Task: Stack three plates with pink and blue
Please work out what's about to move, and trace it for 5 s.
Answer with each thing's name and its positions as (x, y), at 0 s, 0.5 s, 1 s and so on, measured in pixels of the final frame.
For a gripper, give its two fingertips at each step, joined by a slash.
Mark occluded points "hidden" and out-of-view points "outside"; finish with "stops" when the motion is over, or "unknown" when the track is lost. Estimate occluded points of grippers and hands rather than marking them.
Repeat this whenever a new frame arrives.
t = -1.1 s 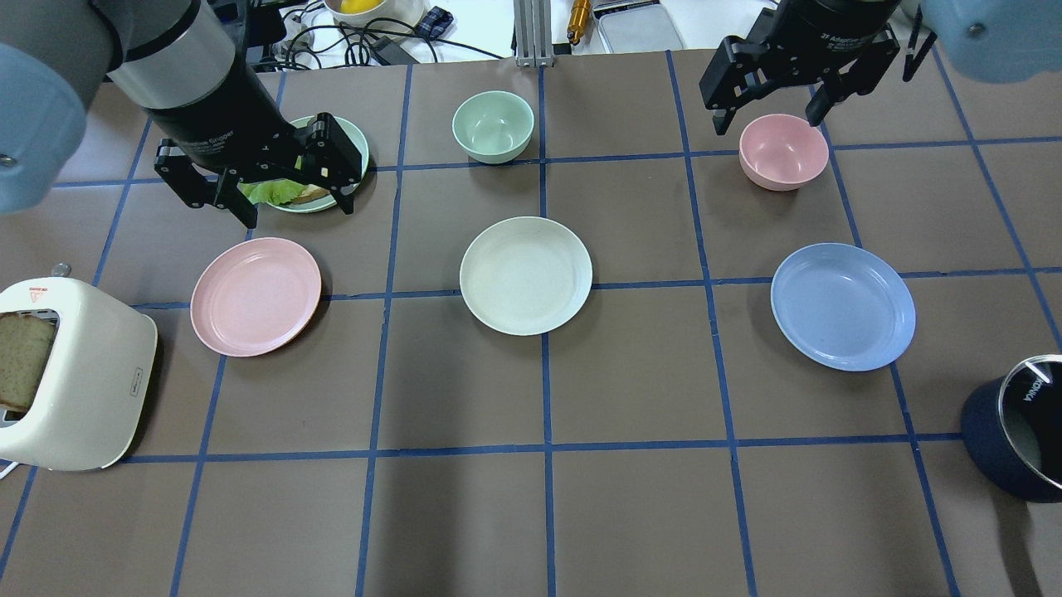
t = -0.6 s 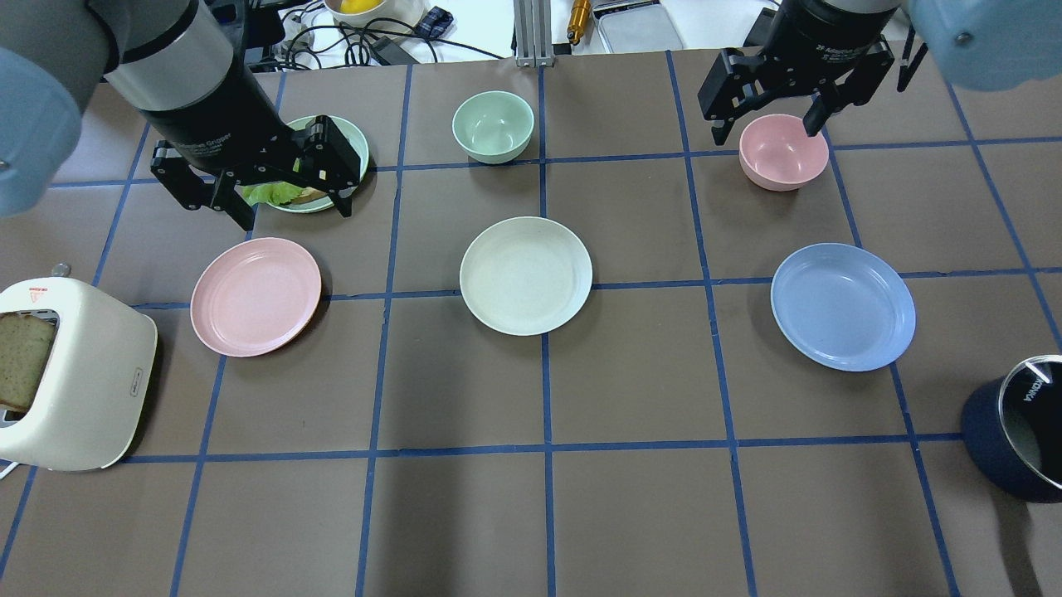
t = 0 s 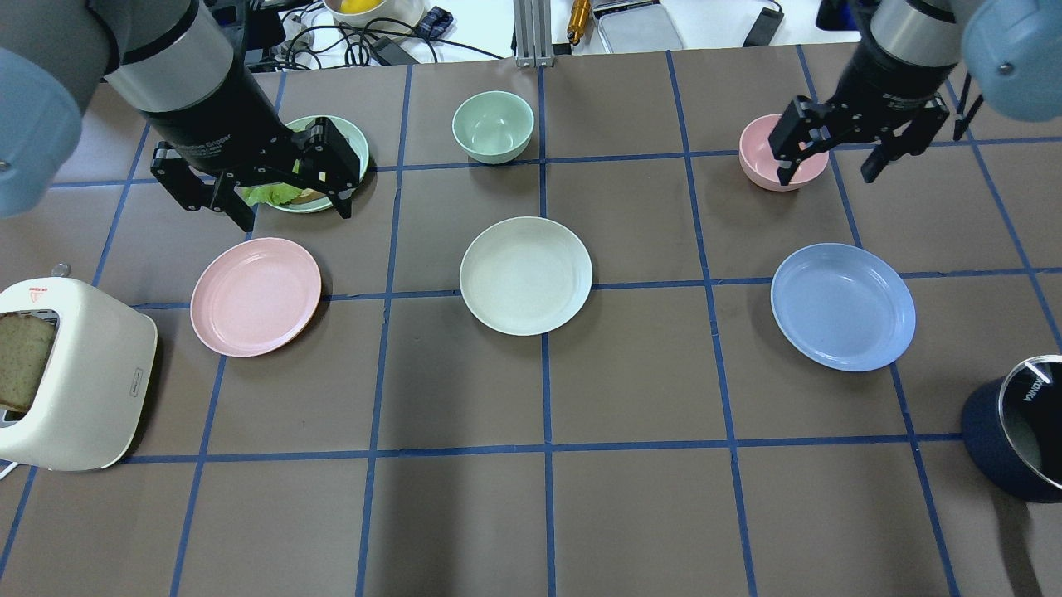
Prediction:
pink plate: (256, 297) (256, 297) (256, 297) (256, 297) (257, 297) (261, 298) (312, 278) (443, 254) (512, 257) (520, 266) (524, 274)
blue plate: (843, 307) (843, 307) (843, 307) (843, 307) (843, 307) (845, 307) (840, 300) (825, 280) (831, 268) (833, 266) (836, 261)
robot's left gripper: (257, 224)/(345, 211) (262, 230)/(344, 225) (276, 259)/(341, 260) (288, 288)/(342, 291) (307, 303)/(335, 305) (322, 293)/(325, 293) (377, 254)/(380, 254) (507, 224)/(509, 223) (574, 232)/(576, 231) (553, 225)/(584, 219) (419, 172)/(486, 169)
robot's right gripper: (781, 179)/(858, 177) (889, 232)/(955, 229) (909, 278)/(967, 273) (896, 299)/(946, 295) (900, 302)/(920, 301) (905, 300)/(907, 300) (906, 290)/(908, 290) (895, 272)/(897, 272) (903, 258)/(905, 258) (905, 257)/(908, 257) (912, 251)/(914, 251)

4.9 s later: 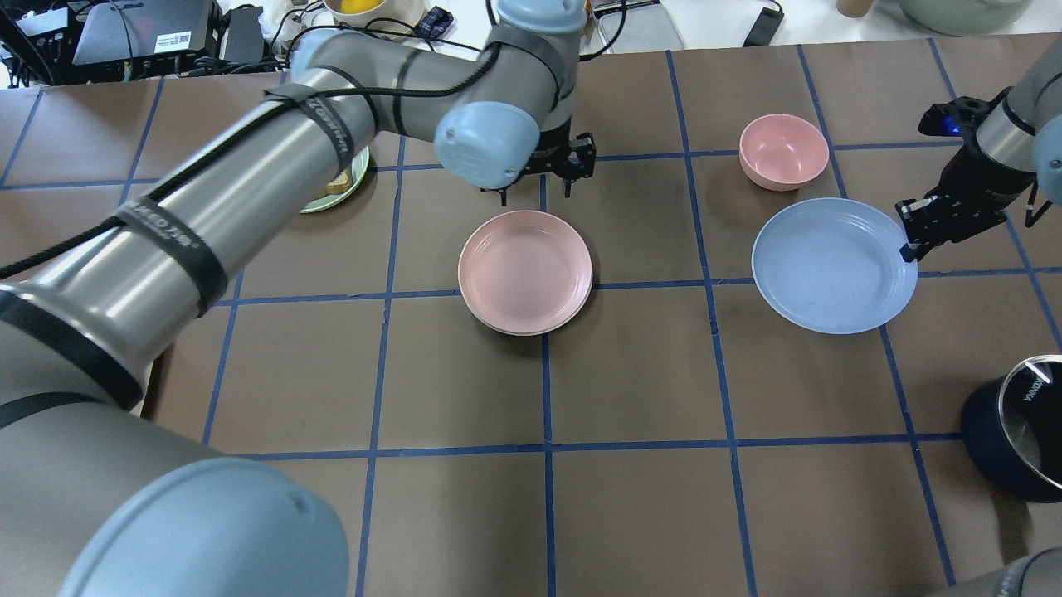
blue plate: (835, 265) (824, 250) (734, 239) (660, 242) (586, 244) (511, 247) (518, 259) (524, 270) stops
robot's left gripper: (460, 182)/(523, 177) (352, 191)/(425, 188) (293, 222)/(371, 218) (267, 217)/(351, 211) (267, 192)/(349, 183) (246, 179)/(327, 166) stops
robot's right gripper: (908, 255)/(911, 255) (907, 243)/(909, 243) (799, 234)/(801, 235) (657, 232)/(659, 233) (581, 247)/(583, 248) (578, 252)/(581, 253) (591, 250)/(595, 251) (580, 236)/(626, 245) (630, 167)/(698, 169) (743, 144)/(824, 136) (763, 145)/(851, 140)

